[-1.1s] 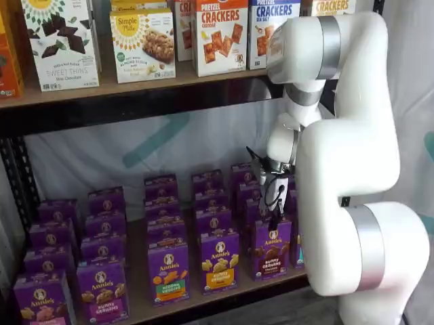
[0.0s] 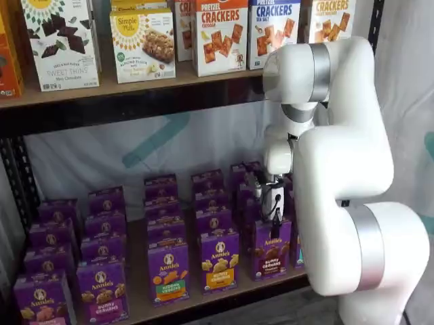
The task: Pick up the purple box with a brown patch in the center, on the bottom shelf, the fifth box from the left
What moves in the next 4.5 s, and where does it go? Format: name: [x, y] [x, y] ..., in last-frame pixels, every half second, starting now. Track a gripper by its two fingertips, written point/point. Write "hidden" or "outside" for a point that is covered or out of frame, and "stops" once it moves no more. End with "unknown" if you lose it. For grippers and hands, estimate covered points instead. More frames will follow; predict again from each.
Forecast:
purple chocolate Bunny Grahams box: [271, 249] [271, 249] [271, 249] [271, 249] [271, 248] [270, 248] [270, 248] [270, 249] [275, 255] [278, 260]
gripper: [275, 238]/[267, 223] [274, 244]/[266, 230] [272, 247]/[266, 235] [271, 247]/[266, 238] [270, 246]/[266, 238] [269, 245]/[266, 238] [269, 245]/[266, 237] [269, 244]/[266, 237] [273, 247]/[269, 240] [275, 251]/[272, 244]

